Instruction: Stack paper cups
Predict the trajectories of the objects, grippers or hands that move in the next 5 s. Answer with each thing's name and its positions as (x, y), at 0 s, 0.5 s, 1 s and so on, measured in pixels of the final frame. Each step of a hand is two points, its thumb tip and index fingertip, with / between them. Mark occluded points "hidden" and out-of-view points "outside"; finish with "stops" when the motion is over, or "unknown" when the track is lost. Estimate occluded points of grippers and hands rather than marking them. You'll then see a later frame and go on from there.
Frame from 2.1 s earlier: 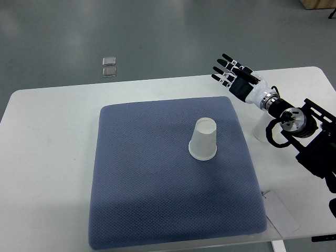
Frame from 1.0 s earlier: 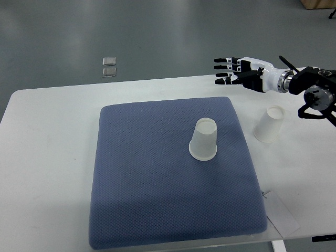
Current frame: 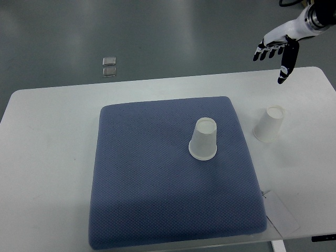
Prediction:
white paper cup: (269, 124) (269, 124) (269, 124) (269, 124) (269, 124) (271, 124) (273, 110) (276, 74) (264, 48) (224, 65) (200, 93)
black and white robot hand: (279, 83)/(254, 60) (280, 106)/(257, 84) (279, 122)/(258, 100) (278, 126)/(258, 104) (278, 126)/(261, 106) (278, 123)/(265, 109) (280, 106)/(269, 95) (286, 70)/(272, 57) (277, 43)/(259, 30) (237, 58)/(217, 46) (207, 87)/(187, 77)

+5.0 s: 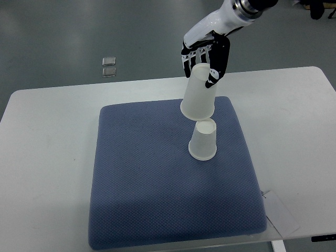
white paper cup: (200, 93) (201, 104) (202, 108) (201, 110) (202, 114) (204, 112) (207, 111) (208, 116) (205, 130) (204, 136) (204, 136)
black and white robot hand: (207, 87)/(187, 77) (208, 98)/(190, 89) (208, 102)/(191, 93) (207, 104)/(190, 96) (208, 109)/(191, 99) (210, 107)/(193, 98) (213, 106)/(196, 97) (215, 106)/(198, 96) (216, 107)/(197, 97) (213, 96)/(196, 83) (209, 59)/(198, 40)

